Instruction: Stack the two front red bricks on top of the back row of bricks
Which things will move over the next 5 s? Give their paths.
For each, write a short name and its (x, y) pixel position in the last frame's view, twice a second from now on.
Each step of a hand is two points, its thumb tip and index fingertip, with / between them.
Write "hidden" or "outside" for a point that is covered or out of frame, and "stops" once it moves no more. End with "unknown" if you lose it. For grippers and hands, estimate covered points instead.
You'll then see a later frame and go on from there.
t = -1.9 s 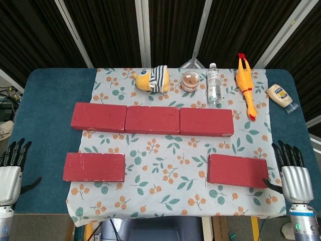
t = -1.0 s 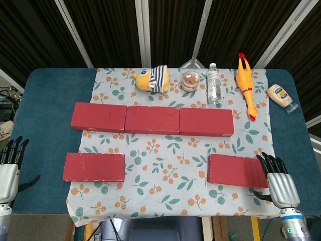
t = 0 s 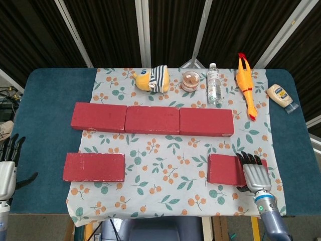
red brick: (238, 171) (238, 171) (236, 168) (230, 157) (214, 133) (188, 117) (180, 115) (181, 115) (184, 115) stops
left robot hand: (38, 173)/(25, 137) (38, 172)/(25, 137) (39, 172)/(26, 137) (38, 172)/(26, 136) (35, 169)/(21, 134) (32, 167)/(18, 132) (30, 165)/(14, 131) stops
right robot hand: (237, 187)/(236, 153) (237, 186)/(235, 153) (235, 183)/(233, 151) (230, 173)/(227, 140) (214, 150)/(210, 115) (188, 131)/(184, 99) (181, 127)/(176, 98) (182, 127)/(177, 98) (185, 128)/(180, 98) stops

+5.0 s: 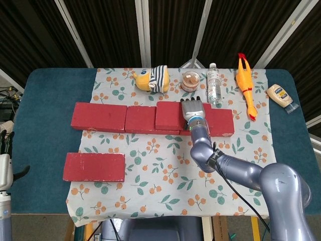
red brick: (94, 167) (94, 167) (94, 167) (94, 167) (94, 167) (94, 167) (94, 167) (94, 167) (94, 167) (95, 166) (93, 159)
left robot hand: (30, 166)/(14, 132) (30, 166)/(14, 132) (29, 166)/(14, 132) (31, 166)/(16, 132) (45, 170)/(35, 135) (58, 173)/(54, 138) (68, 177)/(70, 142) (81, 182)/(87, 148) (92, 183)/(100, 151) (96, 181)/(105, 149) (95, 175)/(104, 144)
right robot hand: (185, 129)/(181, 99) (185, 131)/(181, 99) (184, 131)/(180, 99) (182, 132)/(178, 98) (227, 149)/(232, 113) (256, 169)/(267, 132) (262, 185)/(274, 148) (266, 186)/(279, 148) stops

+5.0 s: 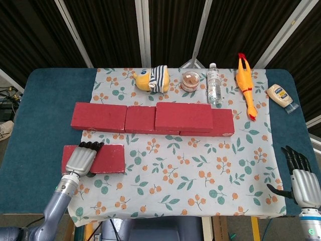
red brick: (93, 159) (97, 127) (101, 108) (108, 106) (116, 109) (121, 111) (123, 113) (125, 113) (126, 114) (128, 114) (129, 115)
left robot hand: (95, 175)/(104, 144) (99, 142)/(109, 111) (102, 122)/(113, 92) (109, 119)/(119, 90) (116, 122)/(127, 94) (120, 124)/(132, 97) (123, 127)/(134, 99) (125, 127)/(136, 99) (126, 127)/(137, 99) (127, 127)/(138, 99) (129, 127)/(140, 100)
right robot hand: (267, 184)/(281, 147) (268, 182)/(282, 146) (270, 181)/(285, 146) (271, 180)/(286, 146) (272, 180)/(287, 146) (272, 180)/(288, 146) (273, 179)/(289, 146) (274, 179)/(291, 145) stops

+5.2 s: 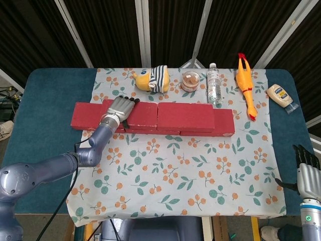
robot's left hand: (133, 116) (133, 116) (133, 113) (134, 112) (136, 113) (136, 113) (137, 111) stops

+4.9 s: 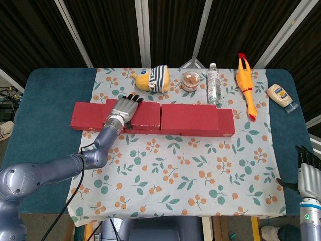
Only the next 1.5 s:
left robot hand: (132, 129)/(143, 99) (132, 129)/(144, 99) (123, 124)/(133, 91) (96, 130)/(103, 97)

